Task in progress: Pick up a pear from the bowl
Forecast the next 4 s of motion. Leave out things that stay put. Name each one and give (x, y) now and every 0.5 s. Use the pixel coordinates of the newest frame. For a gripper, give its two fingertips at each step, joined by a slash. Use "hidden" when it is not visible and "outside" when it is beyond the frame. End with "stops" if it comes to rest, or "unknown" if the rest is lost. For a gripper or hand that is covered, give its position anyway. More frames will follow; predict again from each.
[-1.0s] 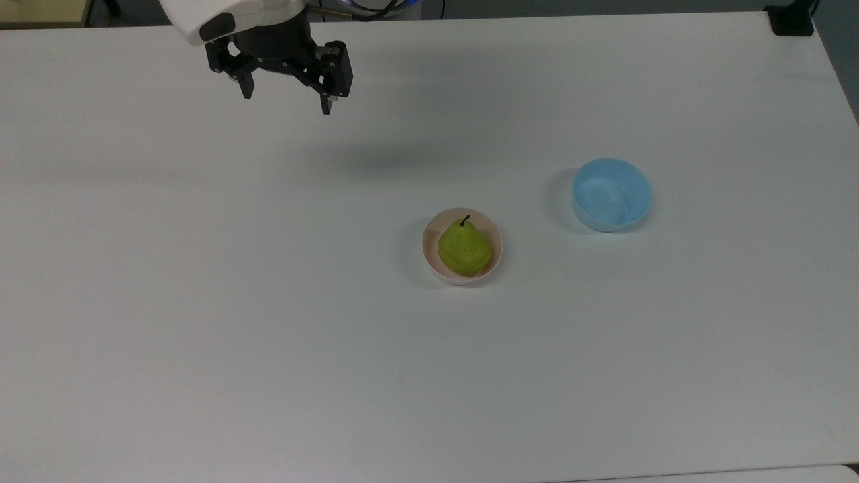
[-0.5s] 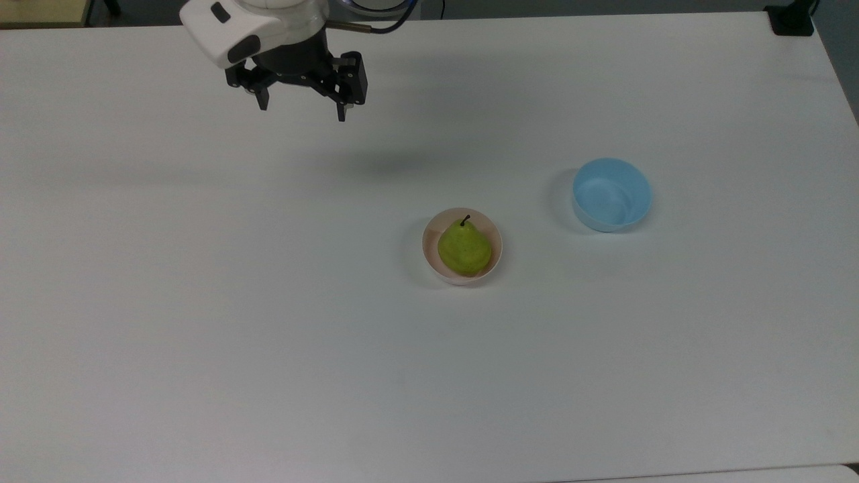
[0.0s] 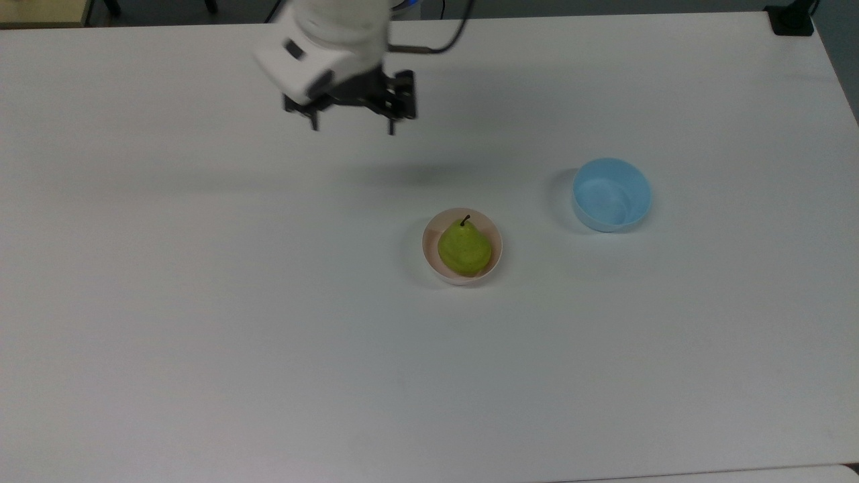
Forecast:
green pear: (464, 248) (464, 248) (463, 248) (453, 247) (442, 232) (326, 214) (315, 230) (316, 236) (317, 237)
gripper: (317, 124)/(385, 128) (410, 213)/(472, 212) (434, 243)/(491, 241) (437, 247)/(480, 245) (420, 228)/(468, 228) (305, 207)/(354, 212) (293, 224)/(338, 228) (286, 229)/(346, 234) (266, 156)/(334, 164)

